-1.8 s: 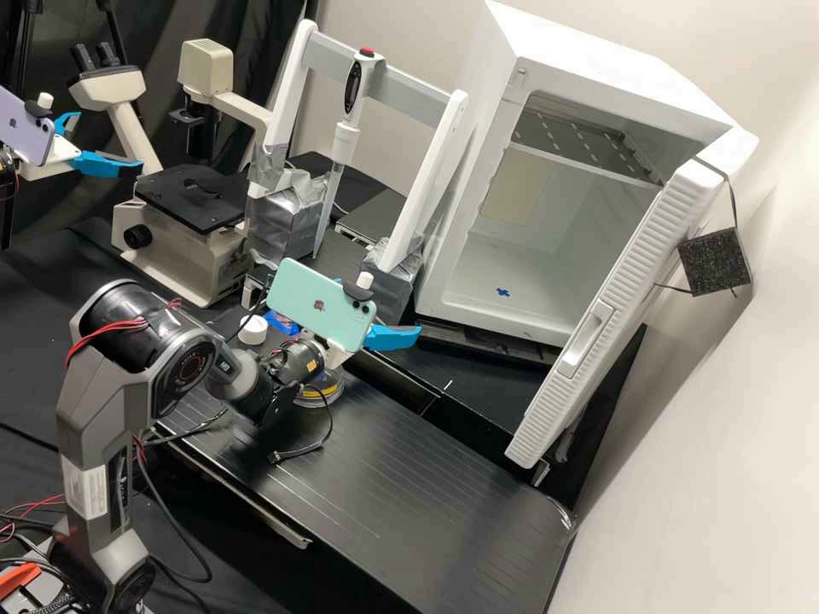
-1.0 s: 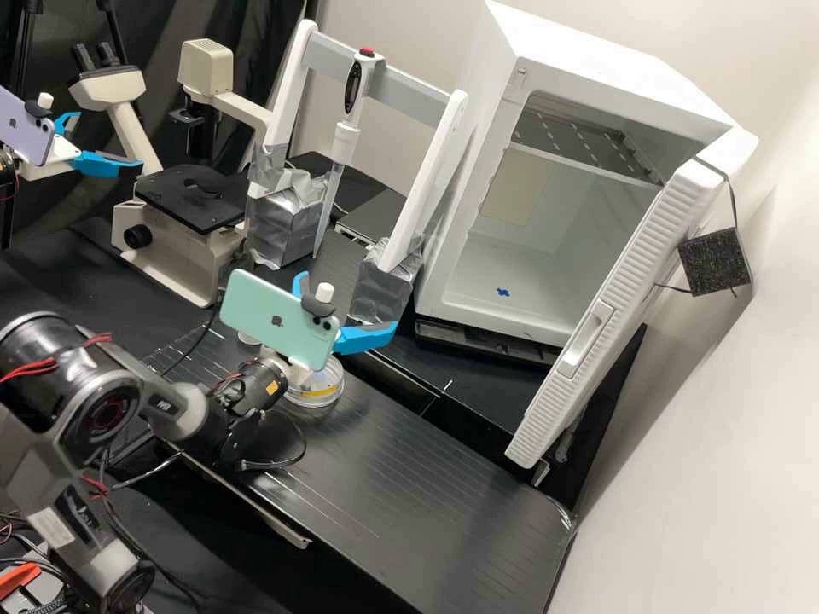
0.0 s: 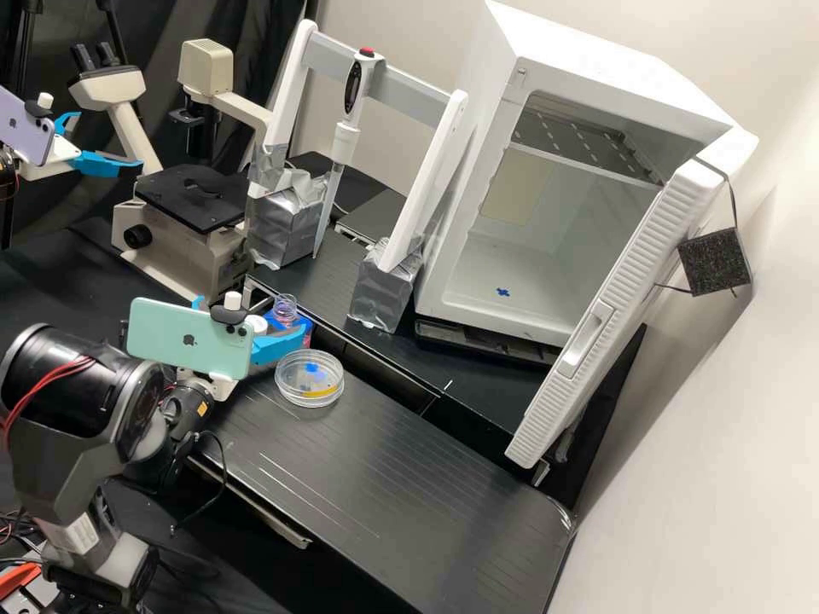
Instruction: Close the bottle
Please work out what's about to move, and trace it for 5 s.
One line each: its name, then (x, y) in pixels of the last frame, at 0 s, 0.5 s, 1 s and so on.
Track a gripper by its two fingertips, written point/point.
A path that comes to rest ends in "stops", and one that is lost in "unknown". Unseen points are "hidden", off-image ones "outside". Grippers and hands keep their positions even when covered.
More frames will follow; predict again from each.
white bottle cap: (253, 330) (253, 330) (253, 330) (255, 329) (256, 329) (258, 326) (271, 304) (278, 297) (284, 289) stops
robot's right gripper: (296, 324)/(208, 300) (274, 310)/(254, 305) (274, 311)/(255, 305) (277, 312)/(258, 307) (273, 318)/(253, 312) (273, 316)/(253, 310) (286, 297)/(266, 290) (285, 271)/(265, 265) (299, 278)/(281, 271) (297, 283)/(279, 277) (306, 286)/(287, 279)

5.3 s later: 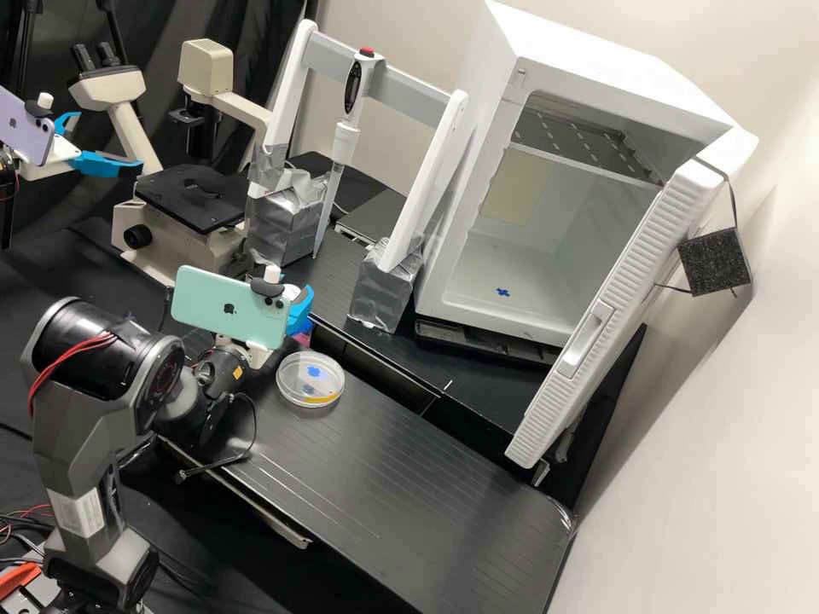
robot's right gripper: (302, 290)/(284, 283) (301, 293)/(283, 286) (301, 286)/(282, 279) (289, 280)/(270, 273) (302, 278)/(283, 271) (296, 281)/(277, 274) (308, 285)/(289, 279) (307, 288)/(288, 281) (300, 287)/(281, 280) (299, 289)/(280, 282) (304, 282)/(285, 275)

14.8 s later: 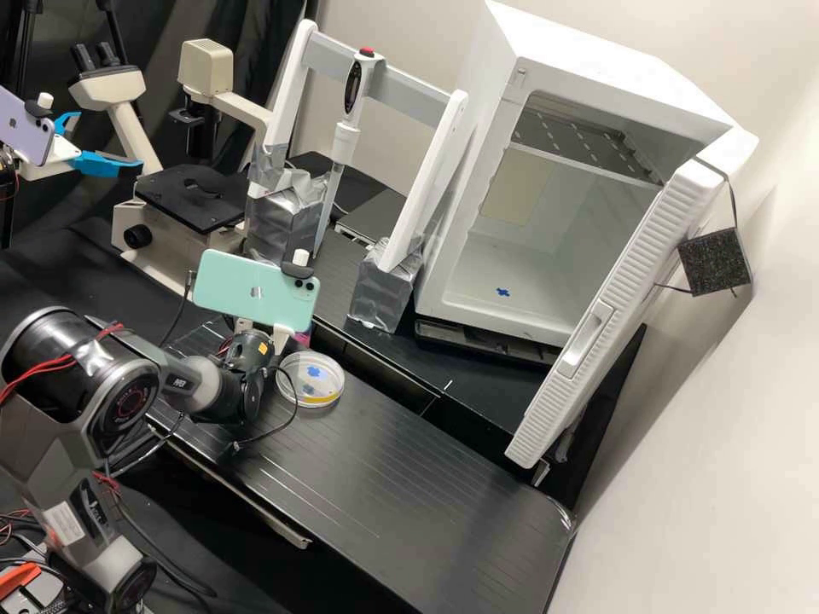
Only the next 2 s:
robot's right gripper: (303, 282)/(284, 276) (340, 301)/(239, 268) (336, 302)/(234, 271) (339, 306)/(236, 272) (355, 303)/(245, 257)

